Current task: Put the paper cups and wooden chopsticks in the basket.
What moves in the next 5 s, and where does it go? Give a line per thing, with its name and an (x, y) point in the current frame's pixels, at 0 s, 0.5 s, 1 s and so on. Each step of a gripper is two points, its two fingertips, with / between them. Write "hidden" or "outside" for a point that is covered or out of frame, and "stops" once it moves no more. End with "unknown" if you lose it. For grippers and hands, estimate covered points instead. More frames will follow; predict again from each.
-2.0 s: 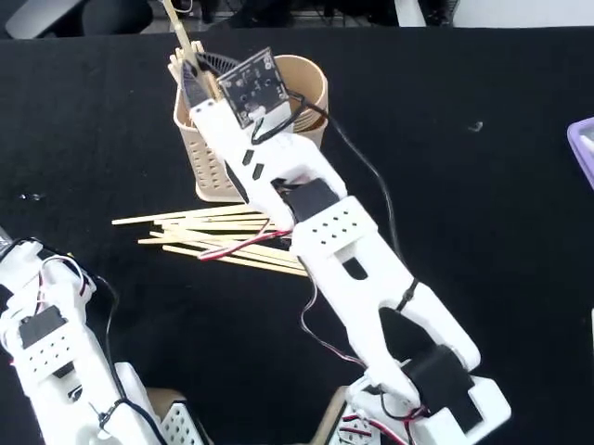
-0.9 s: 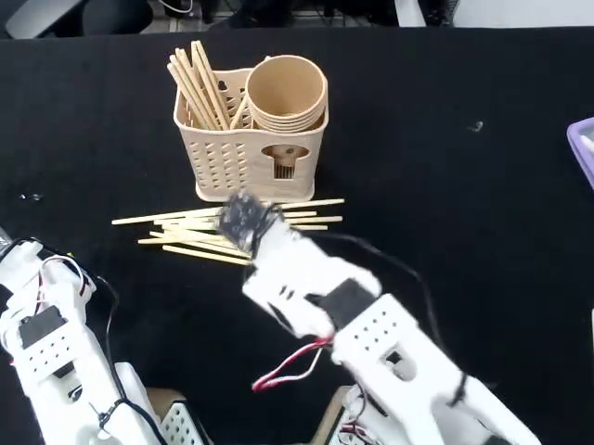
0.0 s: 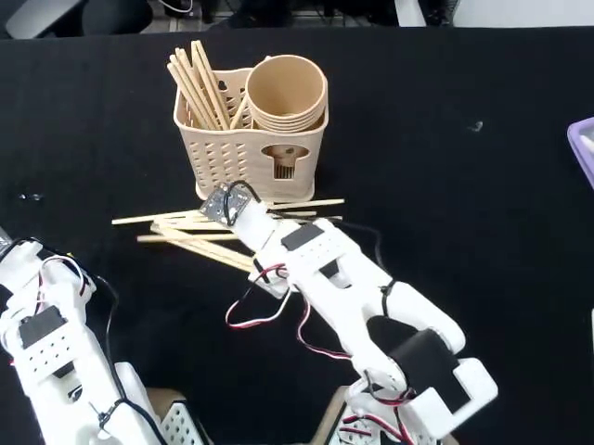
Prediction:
wooden chopstick: (240, 266) (245, 270) (237, 267) (234, 275) (239, 287) (245, 298) stops
wooden chopstick: (228, 255) (236, 258) (224, 267) (229, 279) (230, 281) (231, 283) (229, 287) (225, 293) (224, 296) (222, 296) (223, 288)
wooden chopstick: (218, 237) (227, 232) (232, 251) (235, 262) (235, 266) (236, 269) (234, 273) (229, 278) stops
wooden chopstick: (232, 253) (236, 250) (251, 254) (258, 260) (261, 263) (263, 267) (266, 270) (268, 273) (269, 274) (278, 287) (288, 287)
wooden chopstick: (239, 226) (232, 228) (226, 234) stops
right gripper: (267, 269)/(282, 248) (271, 275)/(280, 264) (256, 280)/(269, 259) (258, 287)/(269, 269) (256, 295)/(268, 275) (254, 302)/(266, 280) (251, 306)/(264, 284) (247, 307)/(260, 284) (246, 308)/(259, 284) (241, 315)/(251, 293) (232, 302)/(239, 290)

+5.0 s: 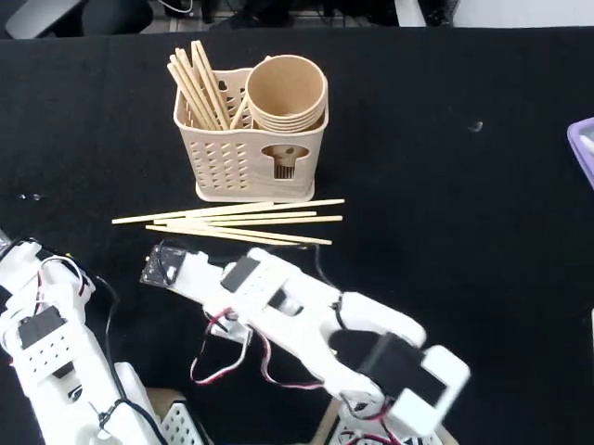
wooden chopstick: (245, 302) (238, 306) (245, 290) (242, 274) (197, 208) (144, 128) (164, 74) (188, 46) (203, 57) (204, 96) (203, 136)
wooden chopstick: (223, 288) (213, 293) (219, 274) (218, 258) (171, 185) (113, 95) (144, 49) (180, 27) (199, 40) (201, 79) (203, 119)
wooden chopstick: (288, 287) (297, 290) (305, 291) stops
right gripper: (232, 302)/(239, 290) (236, 308)/(241, 299) (245, 293)/(251, 286) (243, 278)/(249, 271) (197, 210)/(203, 202) (151, 141)/(160, 133) (137, 52)/(151, 39) (164, 21)/(178, 11) (192, 48)/(206, 41) (201, 81)/(221, 68) (233, 158)/(260, 138)

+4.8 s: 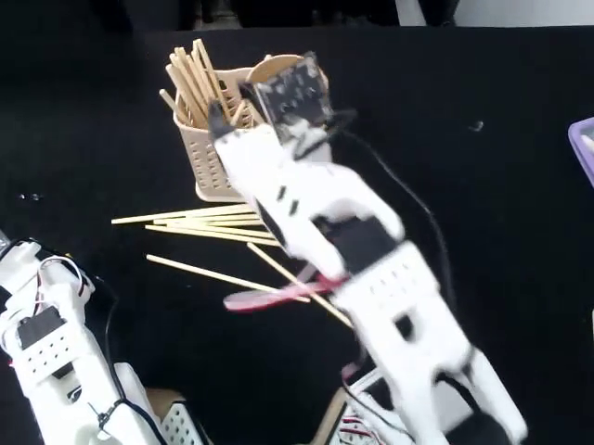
wooden chopstick: (227, 278) (227, 278) (227, 277) (225, 280) (220, 293) (235, 289) (239, 271) (160, 176) (131, 76) (181, 44) (191, 39)
wooden chopstick: (309, 292) (309, 292) (308, 297) (307, 307) (310, 318) (319, 320) (312, 305) (246, 229) (197, 142) (203, 89) (205, 76)
right gripper: (213, 102)/(241, 83) (263, 242)/(288, 220) (283, 299)/(304, 278) (283, 303)/(298, 287) (283, 317)/(290, 305) (291, 314)/(297, 305) (286, 296)/(291, 288) (232, 229)/(240, 219) (190, 146)/(203, 136) (177, 53)/(191, 45) (177, 27)/(190, 22)

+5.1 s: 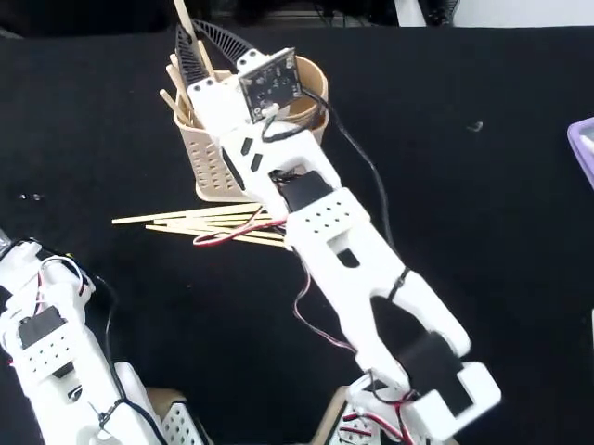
wooden chopstick: (193, 39) (189, 53) (185, 58) (195, 96) (203, 122) stops
wooden chopstick: (205, 74) (207, 93) (207, 100) (217, 104) (225, 107) stops
right gripper: (178, 25)/(191, 20) (190, 73)/(202, 67) (195, 93)/(208, 85) (199, 83)/(217, 70) (221, 154)/(241, 137) (253, 240)/(273, 221) (273, 253)/(293, 234) (274, 254)/(292, 234) (275, 255)/(292, 234) (273, 256)/(288, 235) (271, 258)/(285, 237)
left gripper: (45, 278)/(69, 258) (45, 278)/(69, 258) (45, 278)/(69, 258) (45, 278)/(69, 258) (46, 276)/(72, 256) (57, 269)/(90, 250) (71, 261)/(112, 244) stops

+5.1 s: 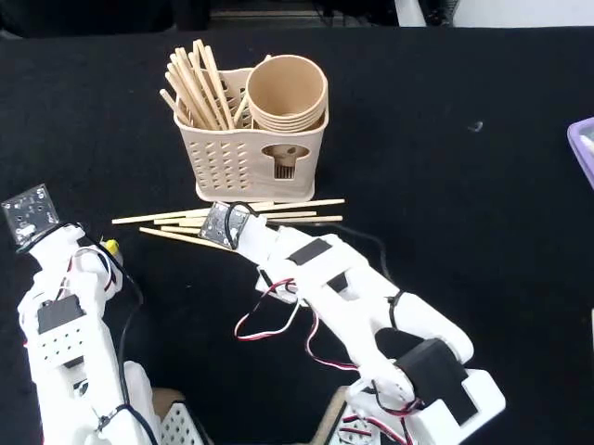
wooden chopstick: (220, 246) (220, 246) (220, 246) (220, 246) (218, 251) (209, 280) (226, 288) (226, 288) (226, 287) (230, 292) (231, 260)
wooden chopstick: (243, 235) (243, 235) (243, 235) (243, 235) (240, 242) (224, 275) (241, 288) (241, 288) (241, 287) (246, 291) (245, 261)
right gripper: (271, 259)/(284, 237) (273, 258)/(286, 236) (275, 258)/(288, 236) (275, 258)/(287, 237) (274, 264)/(284, 245) (268, 297)/(274, 284) (282, 307)/(289, 297) (251, 294)/(264, 275) (231, 296)/(243, 276) (233, 296)/(239, 286) (240, 267)/(246, 258)
left gripper: (71, 260)/(112, 243) (71, 260)/(112, 243) (71, 260)/(112, 243) (71, 260)/(112, 243) (71, 260)/(112, 243) (71, 260)/(112, 243) (61, 263)/(101, 244) (49, 268)/(86, 245) stops

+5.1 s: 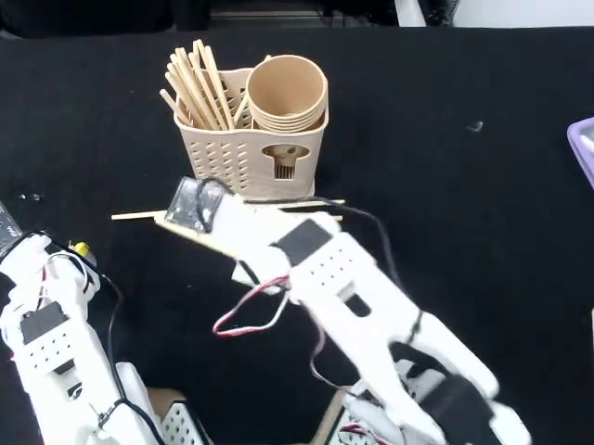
wooden chopstick: (231, 253) (183, 113) (189, 48) (201, 69) (212, 106) stops
wooden chopstick: (245, 255) (197, 122) (197, 55) (214, 70) (233, 102) (224, 105) stops
right gripper: (241, 261)/(248, 252) (196, 150)/(211, 138) (179, 45)/(197, 34) (191, 40)/(217, 25) (208, 59)/(243, 38) (318, 190)/(348, 174) (338, 223)/(369, 216) stops
left gripper: (46, 269)/(82, 245) (46, 269)/(82, 245) (46, 269)/(82, 245) (46, 269)/(82, 245) (46, 269)/(82, 245) (57, 240)/(99, 224) (87, 210)/(129, 204) (100, 205)/(126, 203) (112, 204)/(136, 200) (115, 206)/(139, 201) (116, 210)/(139, 206)

